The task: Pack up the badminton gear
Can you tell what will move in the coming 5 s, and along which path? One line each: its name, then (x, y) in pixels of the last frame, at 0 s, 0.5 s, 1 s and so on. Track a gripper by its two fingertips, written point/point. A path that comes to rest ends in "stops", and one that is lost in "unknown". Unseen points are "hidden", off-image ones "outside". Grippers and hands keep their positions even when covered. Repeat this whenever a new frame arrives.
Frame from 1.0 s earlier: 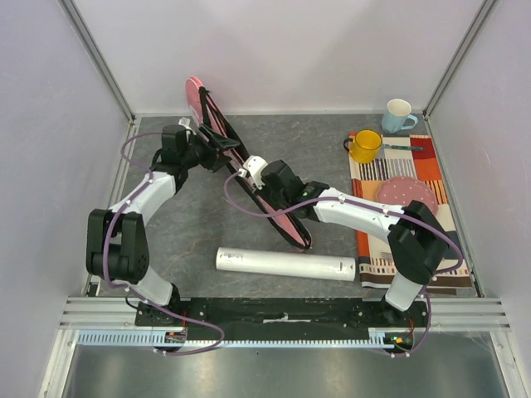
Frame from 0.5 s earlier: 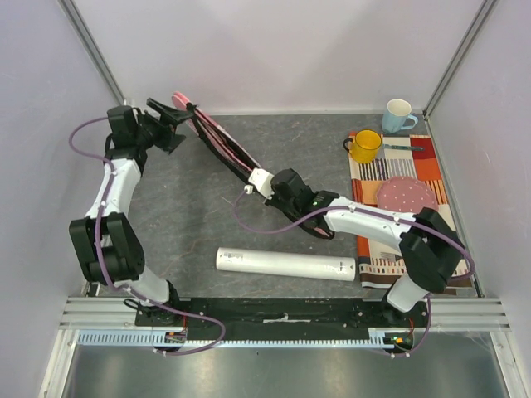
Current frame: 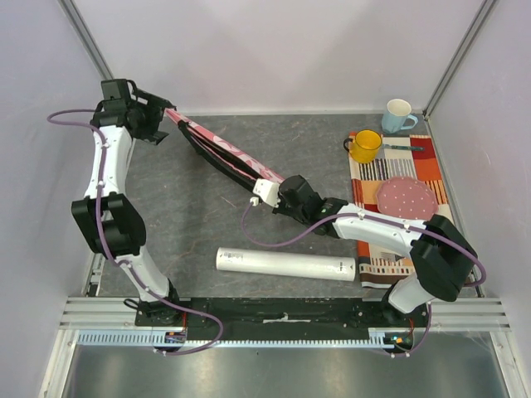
pink racket bag with black strap: (247, 168) (249, 171) (252, 175) (258, 186) (261, 189) (262, 188) (262, 187) (262, 187) (262, 189) (253, 185) (236, 170)
robot's left gripper: (167, 132)/(174, 108) (171, 137)/(175, 124) (173, 134)/(173, 134) (176, 150)/(176, 150) (177, 149)/(177, 149) (176, 148)/(176, 148) (176, 148)/(176, 148) (175, 149)/(175, 149) (177, 150)/(177, 150) (167, 149)/(167, 149) (137, 153)/(137, 153)
robot's right gripper: (289, 197)/(289, 197) (289, 198)/(289, 198) (285, 205)/(289, 195) (229, 161)/(242, 150) (200, 161)/(206, 161) (189, 154)/(194, 155) (186, 153)/(188, 154) (187, 154)/(187, 154) (196, 154)/(196, 154) (219, 163)/(219, 163) (286, 162)/(286, 162)

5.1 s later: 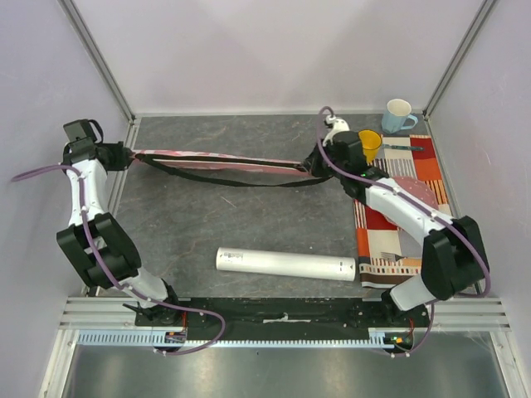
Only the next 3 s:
pink racket bag with black strap: (231, 165) (226, 168) (221, 177) stops
robot's left gripper: (132, 155)/(132, 155) (124, 157)/(124, 157) (122, 157)/(122, 157) (135, 162)/(135, 162) (144, 168)/(145, 152) (137, 187)/(141, 164) (173, 142)/(188, 124)
robot's right gripper: (304, 163)/(304, 163) (346, 166)/(346, 166) (333, 167)/(333, 167) (276, 204)/(281, 201) (272, 219)/(279, 217) (282, 206)/(291, 203) (297, 185)/(311, 179)

